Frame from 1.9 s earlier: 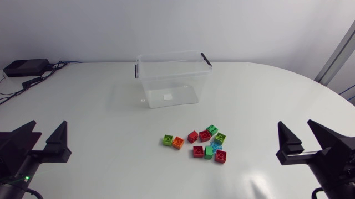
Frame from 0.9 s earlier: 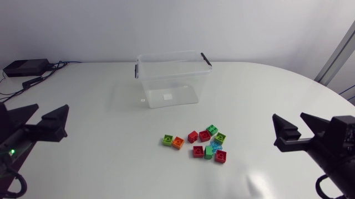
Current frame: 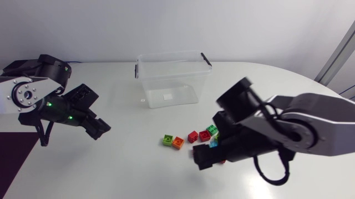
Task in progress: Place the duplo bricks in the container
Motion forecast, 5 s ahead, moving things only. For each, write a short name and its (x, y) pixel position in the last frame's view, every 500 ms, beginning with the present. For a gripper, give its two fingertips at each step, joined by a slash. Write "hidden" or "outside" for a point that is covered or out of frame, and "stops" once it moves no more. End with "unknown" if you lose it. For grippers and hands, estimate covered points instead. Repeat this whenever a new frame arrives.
lime green duplo brick: hidden hidden hidden hidden (203, 169) (201, 125) (202, 108) (210, 98) (210, 86) (199, 73) (192, 67)
lime green duplo brick: (168, 140) (168, 140) hidden hidden (168, 140) (168, 140) (167, 141) (167, 143) (164, 135) (156, 114) (152, 95)
robot's left gripper: (97, 120)/(111, 133) (93, 120)/(107, 134) (93, 122)/(106, 137) (94, 122)/(106, 139) (130, 122)/(135, 143) (154, 120)/(155, 141) (166, 133)/(162, 153) (170, 137)/(166, 155) (164, 144)/(162, 151) (154, 114)/(153, 122) (152, 102)/(152, 111)
robot's right gripper: (195, 160)/(220, 155) outside/(215, 186) outside outside (196, 164)/(206, 160) (194, 126)/(203, 124) (195, 110)/(203, 109) (204, 106)/(211, 105) (203, 91)/(210, 91) (191, 70)/(198, 71) (187, 66)/(194, 66)

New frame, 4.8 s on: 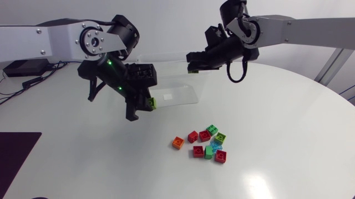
lime green duplo brick: (193, 69) (190, 64) (177, 94) (177, 94) (177, 94) (177, 94) (177, 94) hidden hidden hidden hidden
lime green duplo brick: (151, 103) (154, 83) (161, 56) (167, 90) (171, 92) (171, 92) (171, 92) hidden hidden hidden hidden
green duplo brick: (212, 130) (212, 130) (212, 130) (212, 130) (212, 130) (212, 130) hidden hidden hidden (219, 91) hidden
orange duplo brick: (178, 143) (178, 143) (178, 143) (178, 143) (178, 143) (178, 143) (178, 143) (178, 143) (178, 143) (177, 139) (174, 129)
robot's left gripper: (151, 106)/(151, 114) (153, 86)/(154, 94) (160, 59)/(164, 66) (160, 56)/(170, 67) (159, 57)/(171, 73) (157, 96)/(165, 115) (161, 117)/(166, 139) (166, 129)/(174, 150) (169, 135)/(181, 154) (171, 139)/(182, 155) (174, 147)/(178, 153)
robot's right gripper: (189, 69)/(195, 70) (186, 64)/(193, 64) (185, 60)/(205, 60) (198, 83)/(220, 80) (210, 112)/(230, 106) (214, 129)/(232, 122) (209, 136)/(225, 129) (210, 132)/(216, 129) (216, 108)/(223, 105) (219, 83)/(226, 82) (213, 69)/(220, 68)

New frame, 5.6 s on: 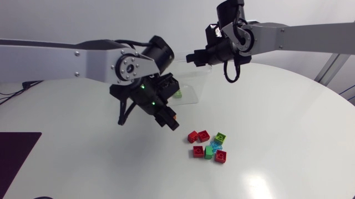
orange duplo brick: (171, 118) (164, 67) (166, 57) (165, 99) (165, 99) (165, 99) (165, 99) (165, 99) (165, 99) hidden hidden
robot's left gripper: (164, 120)/(169, 126) (158, 71)/(164, 76) (160, 61)/(166, 65) (155, 65)/(170, 73) (155, 55)/(175, 68) (157, 79)/(174, 95) (156, 82)/(173, 98) (155, 82)/(172, 100) (157, 100)/(170, 121) (165, 118)/(175, 141) (177, 127)/(186, 148)
robot's right gripper: (196, 62)/(203, 61) (186, 66)/(203, 64) (197, 71)/(220, 66) (209, 119)/(230, 112) (215, 136)/(234, 128) (223, 141)/(241, 132) (227, 140)/(245, 132) (229, 144)/(248, 135) (220, 152)/(237, 141) (219, 146)/(230, 139) (226, 136)/(232, 132)

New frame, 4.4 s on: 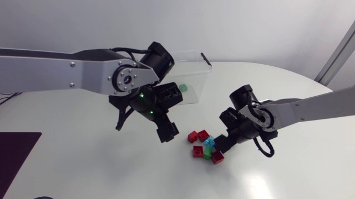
lime green duplo brick: (222, 140) hidden (231, 124) (232, 99) hidden hidden hidden hidden (224, 71) (224, 71) hidden
red duplo brick: (193, 137) (193, 137) hidden hidden hidden hidden (193, 138) (193, 138) (192, 138) (188, 128) (182, 114)
robot's left gripper: (163, 116)/(173, 139) (174, 129)/(183, 150) (183, 125)/(192, 146) (187, 126)/(196, 145) (188, 133)/(194, 145) (183, 145)/(186, 150) (176, 129)/(184, 141) (182, 131)/(195, 146) (187, 137)/(194, 145) (185, 139)/(189, 143) (167, 102)/(172, 106)
robot's right gripper: (217, 147)/(231, 138) (225, 139)/(231, 135) (229, 129)/(236, 125) (229, 103)/(236, 101) (228, 84)/(236, 83) (221, 71)/(229, 71) (219, 71)/(226, 71) (219, 72)/(226, 72) (220, 73)/(227, 73) (219, 72)/(227, 72) (201, 62)/(208, 62)

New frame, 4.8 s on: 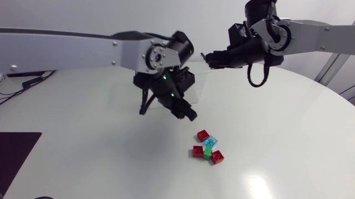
red duplo brick: (182, 114) hidden hidden hidden (167, 88) stops
translucent blue duplo brick: (211, 142) (211, 142) (211, 142) (211, 142) (211, 142) (212, 141) (216, 135) (221, 129) (228, 122) (237, 114) (246, 106)
robot's left gripper: (177, 116)/(182, 120) (161, 90)/(166, 94) (154, 64)/(159, 66) (160, 63)/(166, 66) (156, 59)/(173, 68) (159, 75)/(175, 91) (171, 112)/(181, 134) (186, 131)/(190, 156) (190, 141)/(192, 165) (194, 146)/(195, 170) (196, 155)/(196, 164)
robot's right gripper: (210, 66)/(217, 66) (195, 62)/(201, 62) (187, 65)/(202, 64) (198, 71)/(219, 70) (205, 125)/(225, 119) (206, 144)/(224, 136) (206, 147)/(219, 141) (212, 137)/(219, 134) (227, 128)/(234, 125) (235, 124)/(242, 122) (242, 111)/(249, 110)

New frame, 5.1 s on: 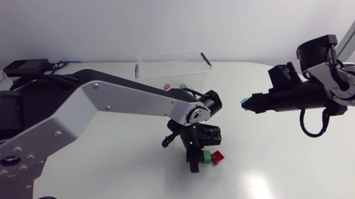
lime green duplo brick: hidden hidden (188, 98) (188, 98) (182, 99) (175, 99) (172, 99) (172, 99) (172, 99) hidden hidden
translucent blue duplo brick: (247, 104) (226, 80) (202, 65) (195, 62) (193, 74) (191, 85) (190, 89) stops
red duplo brick: hidden (187, 143) (173, 115) (167, 74) (165, 72) (163, 70) (160, 82) (158, 90) hidden hidden hidden
red duplo brick: (217, 158) (217, 158) (217, 158) (217, 158) (217, 158) (217, 158) (217, 158) hidden hidden hidden (237, 127)
robot's left gripper: (196, 156)/(196, 164) (185, 144)/(186, 153) (171, 116)/(173, 125) (166, 79)/(171, 86) (161, 56)/(167, 60) (161, 59)/(167, 63) (155, 55)/(170, 66) (152, 50)/(171, 65) (166, 96)/(177, 118) (186, 129)/(193, 154) (199, 142)/(202, 169)
robot's right gripper: (242, 106)/(250, 105) (221, 82)/(228, 82) (197, 66)/(204, 66) (191, 64)/(198, 64) (190, 61)/(210, 60) (199, 119)/(221, 112) (211, 153)/(232, 143) (212, 163)/(230, 154) (215, 159)/(222, 155) (227, 137)/(234, 135) (232, 129)/(239, 127)

